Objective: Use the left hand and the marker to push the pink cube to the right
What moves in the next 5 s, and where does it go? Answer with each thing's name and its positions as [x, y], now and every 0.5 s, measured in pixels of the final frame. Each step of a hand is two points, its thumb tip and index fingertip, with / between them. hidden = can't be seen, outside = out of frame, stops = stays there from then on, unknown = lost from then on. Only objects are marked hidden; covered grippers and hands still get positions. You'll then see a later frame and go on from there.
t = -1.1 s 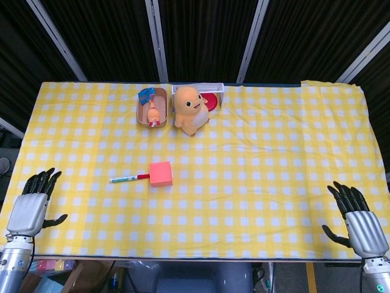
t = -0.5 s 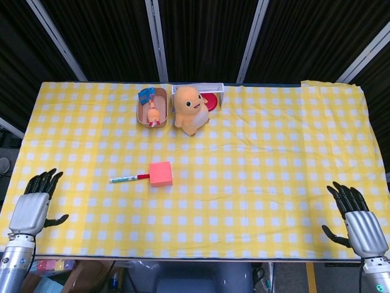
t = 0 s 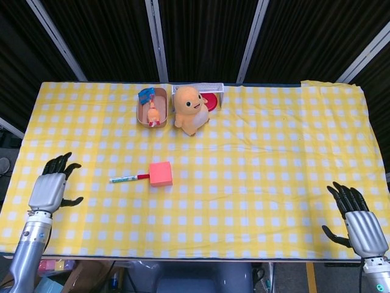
white marker with red cap: [129, 178] [129, 178] [129, 178] [129, 178] [128, 178] [122, 176] [113, 173] [130, 176] [145, 178] [153, 178] [157, 178]
pink cube: [161, 174] [161, 174] [161, 174] [161, 174] [161, 174] [161, 174] [161, 174] [165, 174] [176, 176] [183, 176] [187, 177]
left robot hand: [82, 198]/[80, 166] [108, 187]/[107, 170] [117, 183]/[117, 171] [120, 182]/[120, 174] [120, 182]/[119, 176] [114, 180]/[113, 175] [104, 178]/[104, 172] [122, 179]/[121, 173] [138, 180]/[138, 175] [145, 180]/[145, 175] [148, 180]/[148, 175]

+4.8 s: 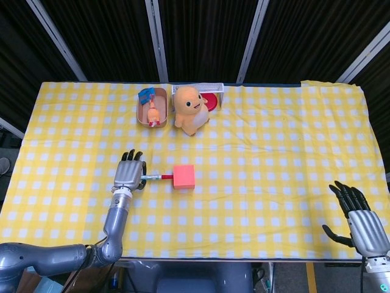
white marker with red cap: [153, 177] [164, 178] [178, 177] [179, 178] [185, 180] [200, 183] [212, 188] [202, 182] [164, 179] [130, 182] [121, 183]
pink cube: [183, 176] [195, 179] [208, 181] [210, 181] [217, 183] [231, 185] [243, 189] stops
left robot hand: [144, 180]/[144, 175] [156, 180]/[156, 175] [168, 180]/[169, 174] [169, 181]/[170, 175] [175, 182]/[177, 177] [191, 185]/[192, 179] [203, 190]/[204, 183] [192, 184]/[193, 178] [154, 181]/[155, 175] [119, 185]/[119, 179] [111, 188]/[112, 175]

